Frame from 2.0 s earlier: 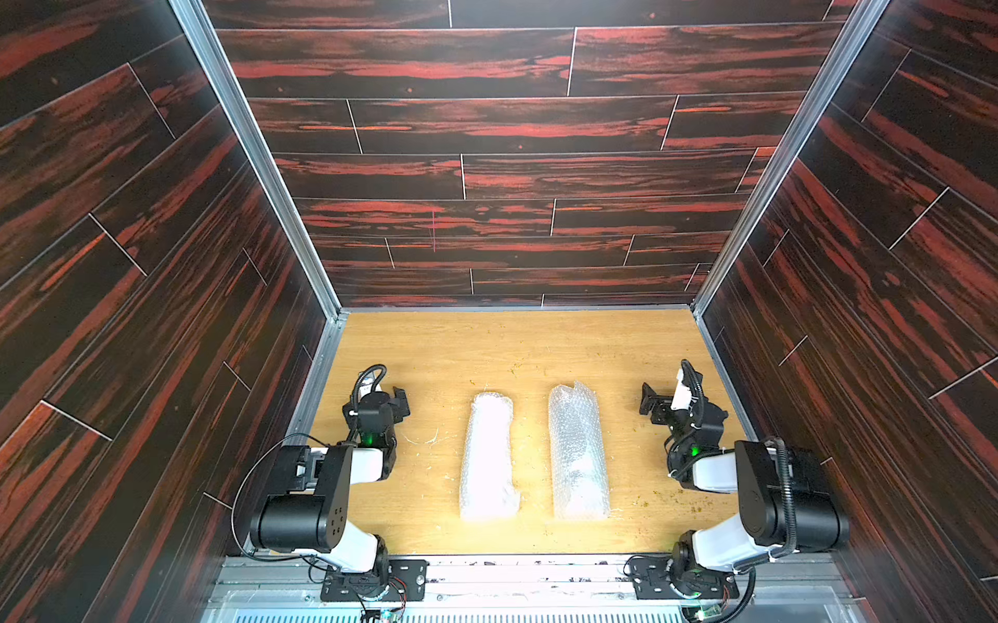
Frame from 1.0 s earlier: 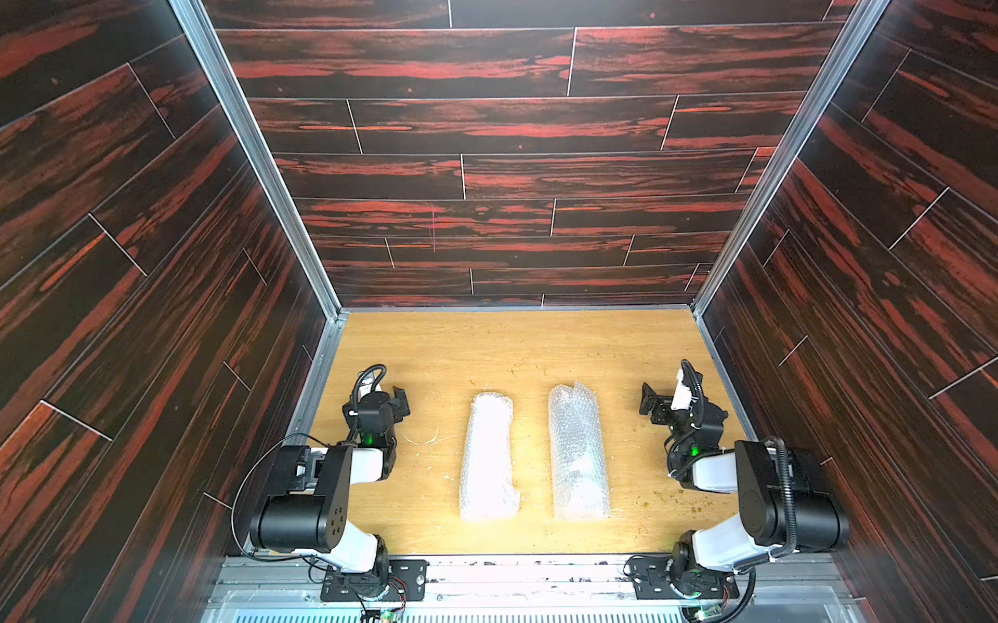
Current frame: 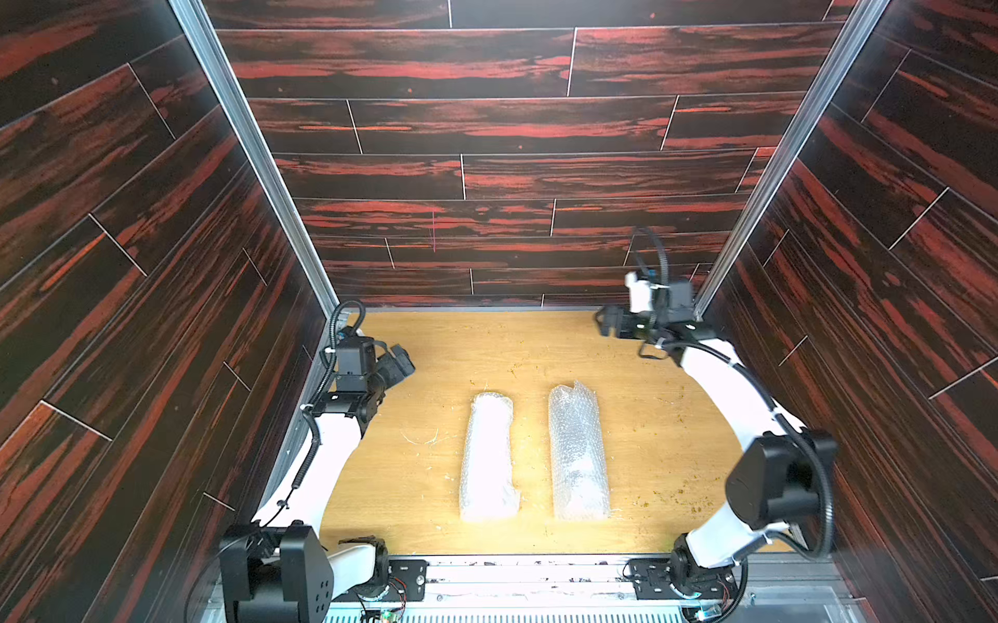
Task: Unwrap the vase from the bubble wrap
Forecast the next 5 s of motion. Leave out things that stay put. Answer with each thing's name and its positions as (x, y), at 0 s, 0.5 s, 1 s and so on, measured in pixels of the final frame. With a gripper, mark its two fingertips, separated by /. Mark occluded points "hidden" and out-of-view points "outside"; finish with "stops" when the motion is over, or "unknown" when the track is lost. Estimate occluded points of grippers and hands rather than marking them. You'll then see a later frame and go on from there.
robot's left gripper: (374, 373)/(406, 353) (414, 425)/(439, 399) (423, 458)/(445, 429) (432, 459)/(448, 435) (442, 449)/(460, 427) (447, 443)/(467, 424) (452, 442)/(473, 423) (452, 442)/(474, 424) (456, 442)/(479, 425) (465, 446)/(490, 431) (471, 443)/(494, 430)
robot's right gripper: (595, 316)/(629, 318) (508, 359)/(540, 342) (487, 400)/(517, 379) (485, 407)/(501, 394) (489, 419)/(503, 408) (490, 405)/(511, 394) (492, 427)/(515, 419) (488, 424)/(510, 418) (495, 426)/(507, 423) (499, 430)/(518, 426) (504, 434)/(523, 431)

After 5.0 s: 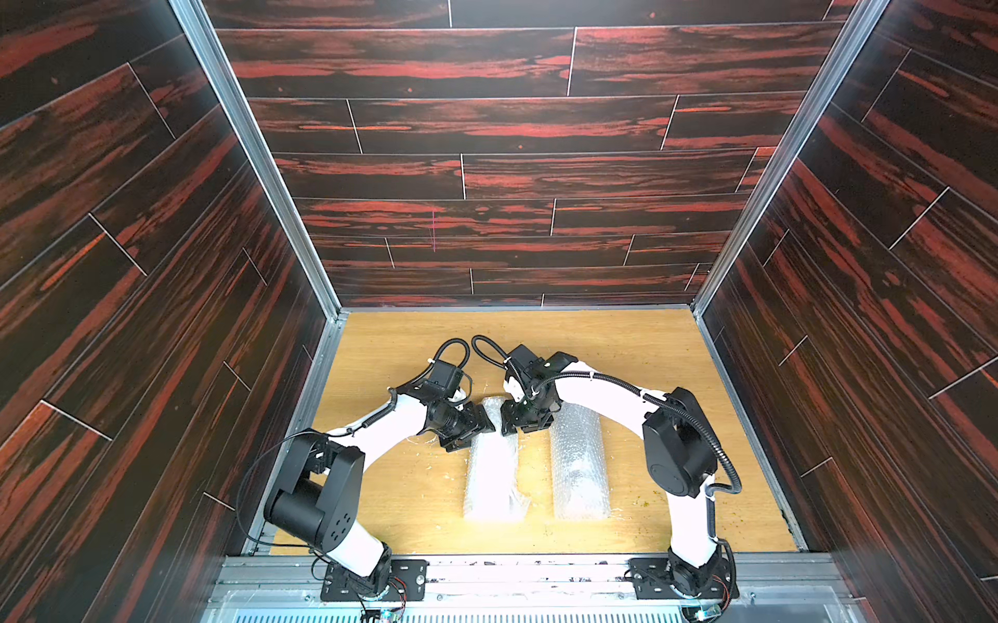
robot's right gripper: (504, 434)/(523, 431) (510, 430)/(523, 429) (504, 415)/(518, 413) (506, 431)/(524, 428) (509, 424)/(516, 423) (501, 423)/(513, 420) (504, 421)/(513, 418) (505, 421)/(511, 420) (516, 427)/(516, 427) (521, 424)/(522, 424) (523, 422)/(524, 422)

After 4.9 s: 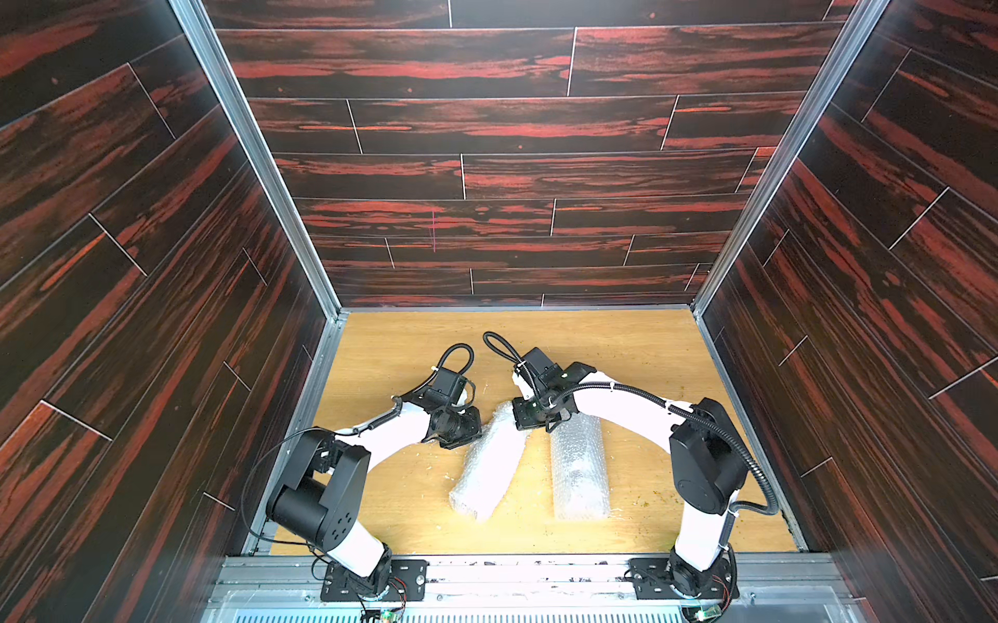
robot's left gripper: (478, 437)/(478, 437) (456, 452)/(481, 441) (464, 445)/(487, 433) (466, 444)/(490, 432) (472, 446)/(495, 435) (450, 465)/(476, 457) (452, 485)/(473, 474) (445, 488)/(467, 476) (445, 489)/(466, 477) (451, 492)/(473, 481) (464, 484)/(488, 478)
robot's right gripper: (522, 423)/(522, 423) (534, 420)/(534, 420) (514, 430)/(534, 430) (506, 430)/(526, 431) (514, 437)/(522, 437) (504, 436)/(532, 436) (493, 479)/(520, 472) (493, 477)/(519, 469) (494, 483)/(513, 477) (502, 477)/(503, 477) (492, 471)/(493, 471)

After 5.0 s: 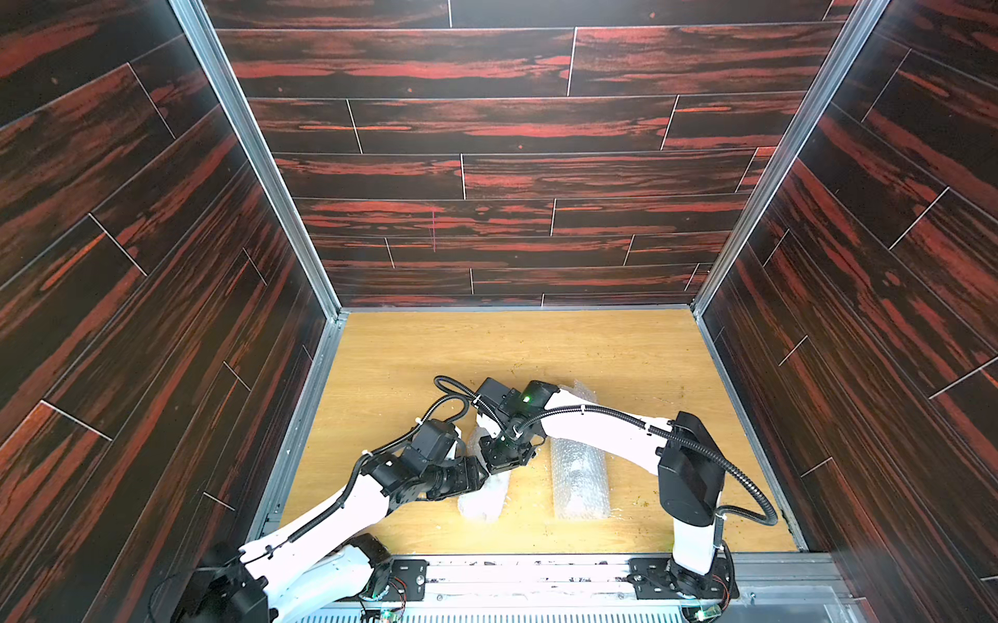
robot's left gripper: (464, 484)/(488, 478) (471, 485)/(490, 481) (486, 479)/(488, 479) (486, 479)/(488, 478) (487, 478)/(489, 478) (484, 478)/(485, 478) (472, 489)/(473, 489) (471, 490)/(472, 490) (475, 481)/(477, 481) stops
robot's right gripper: (492, 471)/(493, 471) (491, 475)/(499, 473) (501, 483)/(521, 481) (495, 476)/(515, 473) (503, 485)/(514, 483) (508, 473)/(508, 473) (520, 449)/(521, 449) (531, 442)/(547, 444) (501, 425)/(525, 423) (508, 434)/(531, 429) (511, 425)/(524, 422)

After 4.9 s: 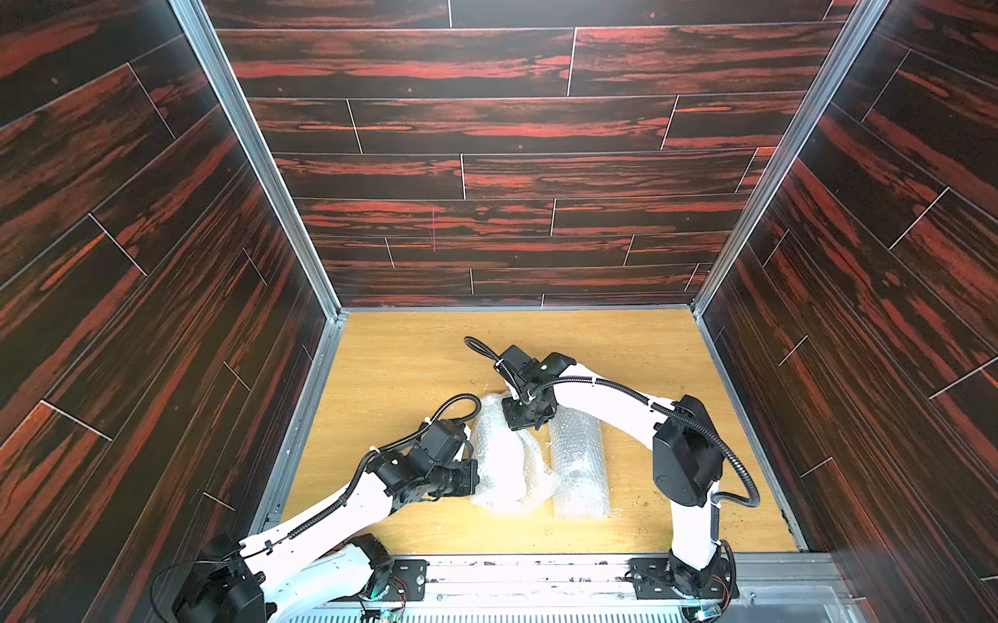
robot's left gripper: (477, 481)/(478, 481) (459, 461)/(488, 455) (477, 442)/(500, 433) (483, 437)/(502, 430) (486, 433)/(503, 427) (493, 428)/(507, 424) stops
robot's right gripper: (511, 426)/(525, 422) (512, 419)/(512, 419) (511, 422)/(511, 422) (503, 410)/(512, 409) (504, 405)/(504, 405) (529, 396)/(529, 396) (517, 389)/(539, 390) (521, 408)/(540, 406) (526, 411)/(533, 410) (517, 396)/(525, 394) (521, 407)/(538, 404)

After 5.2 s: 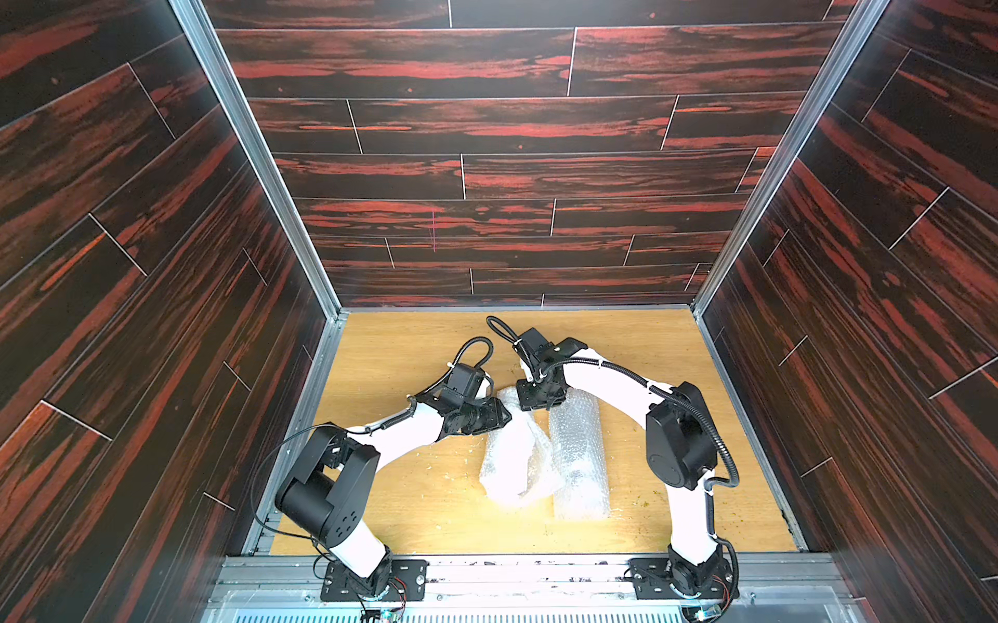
robot's left gripper: (497, 425)/(510, 421) (497, 424)/(510, 421) (497, 424)/(510, 421) (496, 423)/(509, 420) (496, 423)/(509, 420) (496, 424)/(508, 421) (497, 421)/(508, 419) (493, 436)/(493, 436) (486, 439)/(490, 439) (480, 426)/(516, 429) (501, 415)/(526, 417)
robot's right gripper: (521, 408)/(539, 405) (522, 411)/(542, 407) (527, 415)/(541, 412) (522, 415)/(539, 410) (524, 417)/(536, 412) (528, 412)/(529, 411) (534, 412)/(535, 411) (549, 406)/(550, 406) (554, 406)/(554, 406) (553, 400)/(553, 400) (549, 399)/(550, 399)

